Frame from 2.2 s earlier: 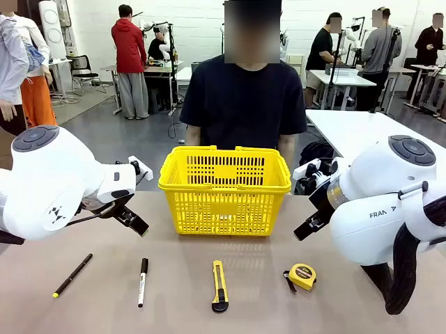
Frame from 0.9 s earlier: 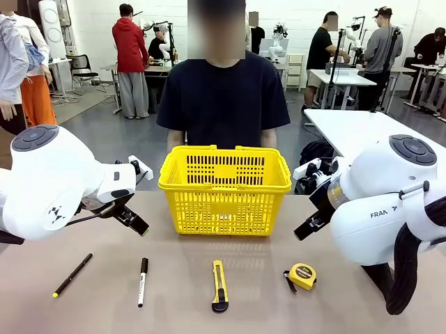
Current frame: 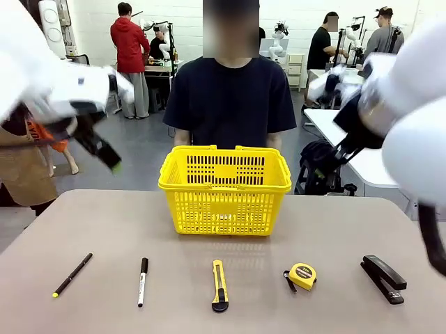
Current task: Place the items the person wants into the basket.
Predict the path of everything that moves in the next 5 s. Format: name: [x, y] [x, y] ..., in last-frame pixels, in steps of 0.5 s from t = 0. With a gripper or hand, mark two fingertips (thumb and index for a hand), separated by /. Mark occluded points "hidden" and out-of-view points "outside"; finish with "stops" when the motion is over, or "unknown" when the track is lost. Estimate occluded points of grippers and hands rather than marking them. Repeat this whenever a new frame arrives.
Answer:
hand on the right: outside outside outside outside outside outside outside [247, 135]/[252, 141] [242, 115]/[246, 121] [228, 200]/[223, 222] [227, 199]/[223, 221]
robot's left gripper: [117, 169]/[92, 147] [122, 124]/[94, 98] [120, 123]/[92, 98] [31, 61]/[30, 66] outside outside outside stops
robot's right gripper: [351, 151]/[321, 173] [365, 109]/[332, 135] [369, 108]/[335, 132] outside/[443, 85] outside outside outside outside stops

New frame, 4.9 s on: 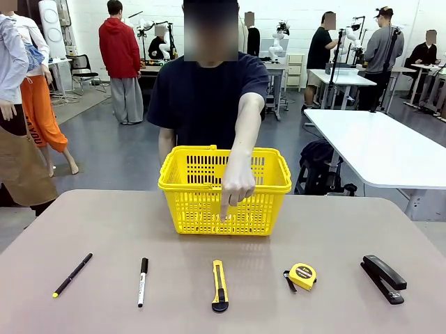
hand on the right: [227, 199]/[222, 221] [229, 198]/[224, 220] [231, 196]/[226, 218] [235, 192]/[230, 214] [237, 189]/[232, 210] [236, 188]/[230, 209] [237, 188]/[230, 208] [239, 186]/[233, 207] [251, 169]/[243, 189] [266, 145]/[256, 161] outside
robot's left gripper: outside outside [124, 173]/[89, 167] [172, 190]/[135, 189] [171, 188]/[134, 188] [173, 190]/[136, 189] [206, 236]/[167, 238] [224, 262]/[186, 263] [237, 269]/[201, 268] [238, 277]/[202, 274] [236, 286]/[200, 282]

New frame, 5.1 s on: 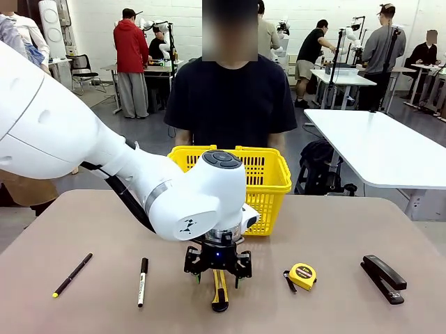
yellow utility knife: [220, 286] [220, 286] [219, 286] [214, 279] [189, 238] [163, 198] [156, 180] [172, 166] [187, 151] [200, 152] [201, 154]
robot's left gripper: [236, 285]/[200, 281] [230, 287]/[207, 285] [231, 285]/[212, 283] [226, 283]/[216, 283] [217, 258]/[207, 256] [168, 187]/[157, 183] [167, 182]/[156, 179] [167, 164]/[158, 161] [193, 155]/[188, 151] [209, 157]/[204, 154] [209, 157]/[204, 154]

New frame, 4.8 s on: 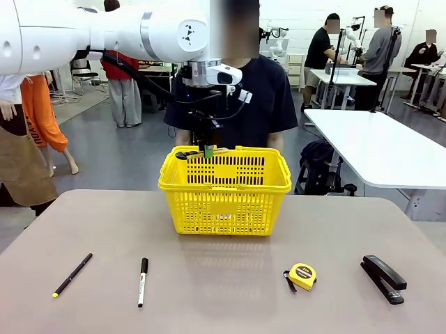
yellow utility knife: [201, 154] [201, 154] [206, 160] [211, 167] [213, 178] [215, 213] [216, 227] stops
robot's left gripper: [209, 157]/[204, 154] [208, 158]/[204, 154] [208, 165]/[205, 162] [216, 170]/[213, 167] [216, 176]/[214, 173] [213, 182]/[211, 178] [216, 183]/[211, 175] [216, 182]/[209, 171] [216, 178]/[206, 167] [189, 129]/[171, 118] [110, 153]/[84, 140]

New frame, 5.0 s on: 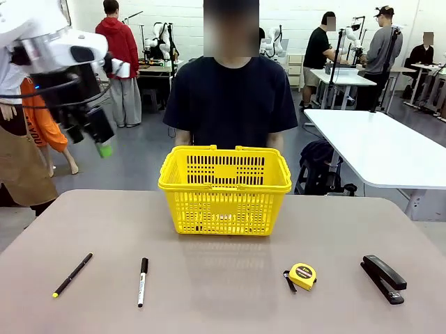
hand on the left: outside outside outside outside outside outside outside outside [149, 136]/[143, 143] [109, 185]/[92, 199] [113, 199]/[98, 222]
robot's left gripper: [110, 153]/[84, 140] [107, 160]/[80, 149] [105, 157]/[79, 146] [100, 152]/[77, 141] outside outside outside outside stops

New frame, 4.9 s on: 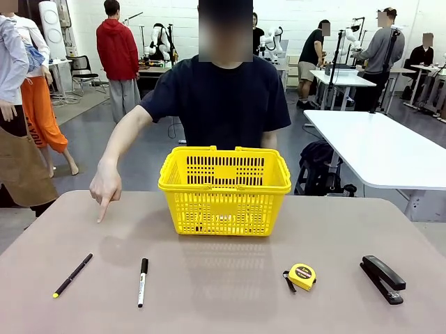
hand on the left: [114, 199]/[99, 222] [108, 200]/[93, 223] [104, 199]/[90, 222] [106, 196]/[91, 219] [108, 191]/[92, 213] [110, 187]/[93, 208] [111, 187]/[95, 209] [113, 189]/[96, 212] stops
robot's left gripper: outside outside [23, 147]/[18, 143] [55, 208]/[34, 194] [70, 233]/[45, 219] [76, 243]/[53, 228] [76, 242]/[53, 228] [82, 255]/[59, 241] [96, 269]/[70, 256] [98, 265]/[71, 253] [94, 266]/[66, 257]

